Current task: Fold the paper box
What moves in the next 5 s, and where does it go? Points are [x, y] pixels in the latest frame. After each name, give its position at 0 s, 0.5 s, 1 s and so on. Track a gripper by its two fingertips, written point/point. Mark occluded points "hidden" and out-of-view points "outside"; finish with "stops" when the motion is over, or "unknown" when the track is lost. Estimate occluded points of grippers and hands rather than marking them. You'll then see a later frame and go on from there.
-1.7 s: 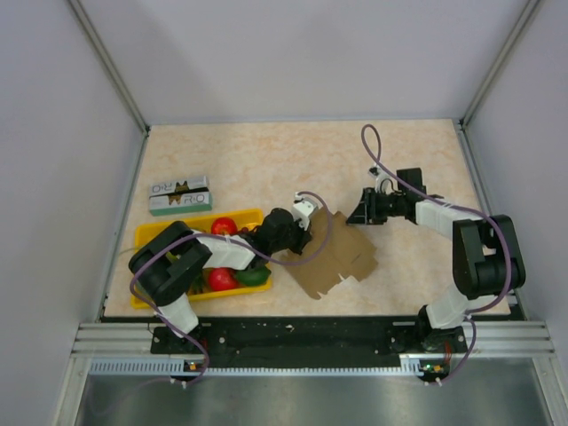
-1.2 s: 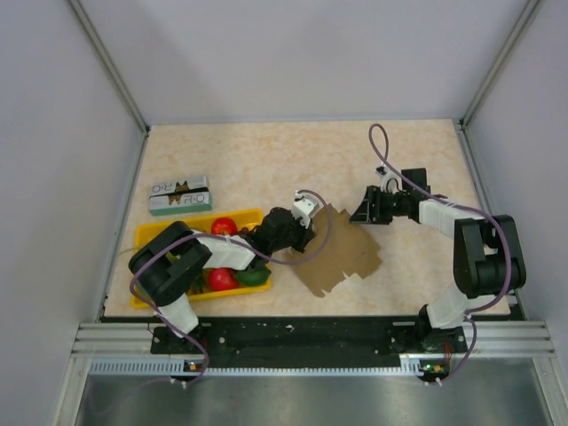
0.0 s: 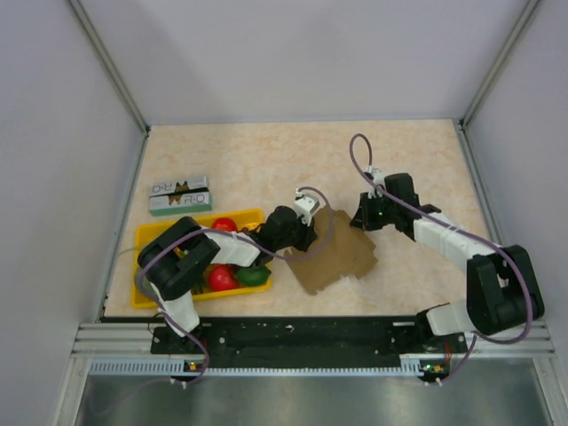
brown cardboard box: [331, 249] [328, 249] [325, 249] [322, 251] [318, 255] [318, 260] [317, 263] [318, 265] [323, 262] [329, 256] [329, 260]
robot's left gripper: [317, 236]/[317, 236] [318, 230]/[322, 232] [292, 207]/[296, 207] [304, 206]/[307, 205] [304, 225]/[306, 225] [309, 229]/[312, 230] [304, 229]/[310, 232] [302, 233]/[308, 236] [302, 234]/[308, 238] [302, 231]/[308, 234] [300, 228]/[306, 232]
robot's right gripper: [351, 224]/[351, 224] [351, 227]/[351, 227] [347, 221]/[347, 220] [333, 228]/[333, 228] [330, 227]/[330, 227] [330, 231]/[330, 231] [328, 232]/[328, 232] [329, 234]/[329, 234] [330, 228]/[330, 228] [326, 221]/[326, 221] [324, 230]/[324, 230]

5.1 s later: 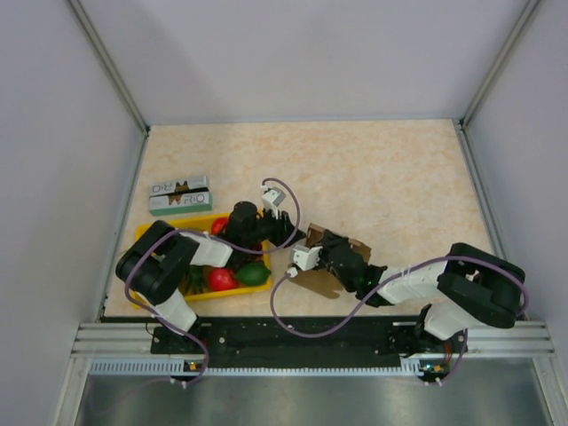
robot's left gripper: [299, 230]/[306, 234] [300, 238]/[307, 243] [302, 235]/[311, 241] [302, 234]/[311, 239] [297, 231]/[307, 236] [298, 235]/[308, 243] [300, 235]/[312, 244] [287, 222]/[303, 231] [291, 210]/[305, 214] [303, 225]/[313, 226] [305, 228]/[310, 229]
robot's right gripper: [325, 230]/[325, 230] [324, 232]/[324, 232] [325, 232]/[325, 232] [326, 233]/[326, 232] [324, 235]/[324, 235] [323, 236]/[323, 236] [321, 237]/[321, 237] [320, 239]/[321, 237] [322, 237]/[322, 237] [321, 226]/[321, 226] [323, 232]/[336, 211]

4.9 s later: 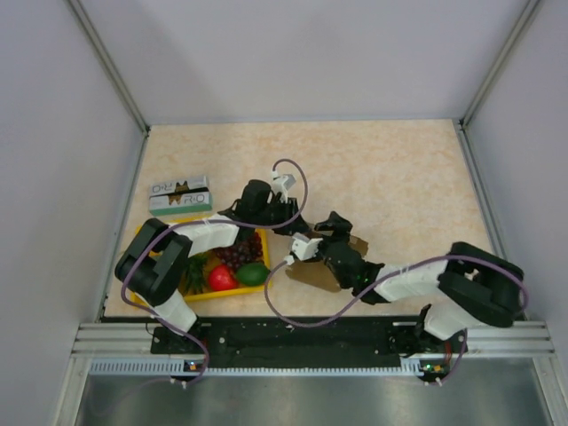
brown cardboard box: [326, 260] [324, 258] [322, 257] [322, 257] [322, 257] [337, 252] [357, 246] [354, 248] stops
robot's left gripper: [305, 229]/[310, 230] [305, 227]/[311, 228] [305, 228]/[311, 229] [303, 228]/[309, 229] [303, 229]/[309, 230] [292, 228]/[305, 232] [304, 232]/[310, 236] [316, 227]/[322, 231] [324, 229]/[332, 235] [320, 224]/[332, 232] [318, 219]/[338, 230]
robot's right gripper: [323, 231]/[331, 212] [321, 242]/[352, 235] [335, 228]/[339, 246] [340, 228]/[340, 239] [340, 231]/[340, 232] [356, 226]/[356, 226] [371, 218]/[371, 219] stops

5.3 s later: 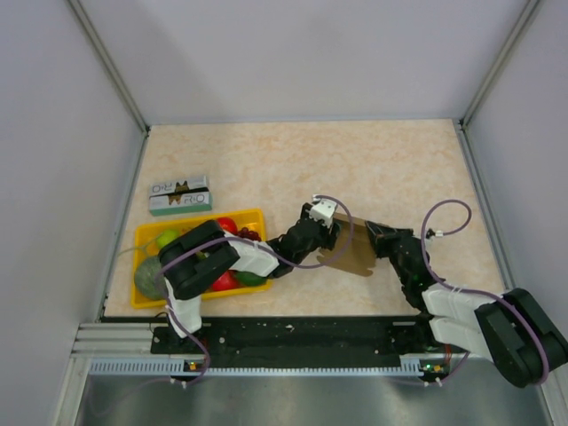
brown cardboard box: [351, 244] [347, 243] [346, 244] [346, 244] [344, 243] [344, 243] [343, 242] [342, 242] [336, 243] [329, 246] [330, 247]
robot's left gripper: [321, 217]/[339, 227] [327, 215]/[334, 219] [330, 213]/[330, 213] [327, 217]/[328, 217] [329, 215]/[329, 215] [319, 218]/[326, 219] [314, 221]/[323, 223] [323, 218]/[323, 218] [286, 236]/[312, 244] [285, 211]/[311, 217] [293, 213]/[313, 216]
robot's right gripper: [368, 222]/[368, 222] [365, 225]/[365, 225] [364, 224]/[364, 224] [362, 226]/[362, 226] [361, 226]/[361, 226] [360, 226]/[360, 226] [356, 227]/[356, 227] [357, 226]/[357, 226] [353, 225]/[354, 230] [342, 228]/[361, 237] [362, 237]/[383, 244]

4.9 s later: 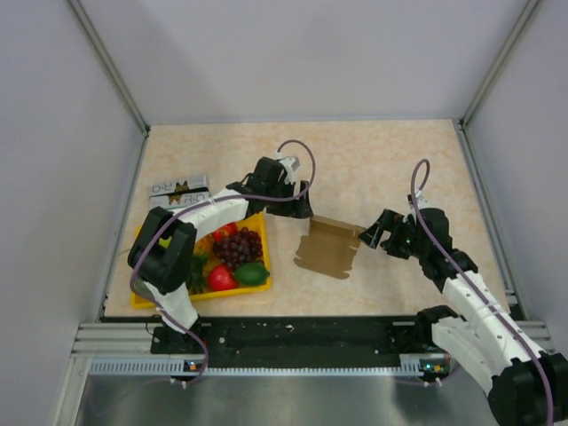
brown cardboard box: [330, 247] [331, 248] [331, 248] [331, 248] [330, 248] [330, 246] [330, 246] [330, 246] [327, 245] [319, 243] [305, 242]
robot's left gripper: [291, 212]/[312, 215] [296, 217]/[311, 218] [294, 220]/[312, 222] [297, 219]/[313, 220] [288, 222]/[307, 225] [292, 227]/[310, 235] [297, 223]/[311, 228] [304, 221]/[316, 225] [310, 220]/[312, 221] [303, 213]/[303, 213] [279, 218]/[279, 218]
robot's right gripper: [360, 236]/[381, 243] [363, 233]/[378, 238] [354, 222]/[369, 224] [355, 230]/[363, 233] [351, 228]/[361, 232] [357, 224]/[368, 228] [359, 223]/[370, 228] [360, 224]/[371, 228] [359, 229]/[370, 233] [362, 225]/[371, 231] [347, 203]/[356, 208]

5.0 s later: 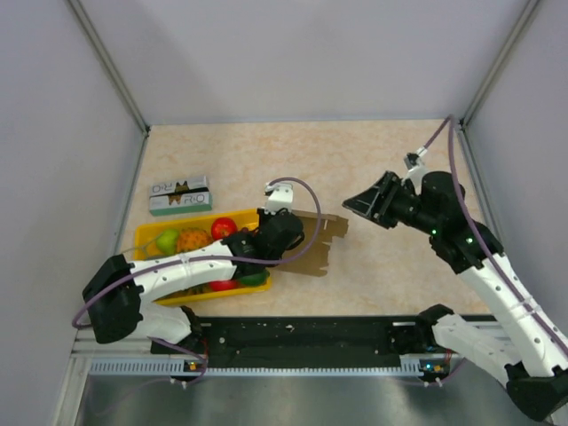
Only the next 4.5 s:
robot's right gripper: [344, 203]/[353, 208] [323, 207]/[333, 213] [319, 213]/[326, 219] [327, 209]/[338, 216] [324, 206]/[330, 209] [320, 211]/[325, 214] [317, 211]/[319, 213] [314, 206]/[316, 219] [344, 233]/[349, 235] [337, 227]/[345, 230]

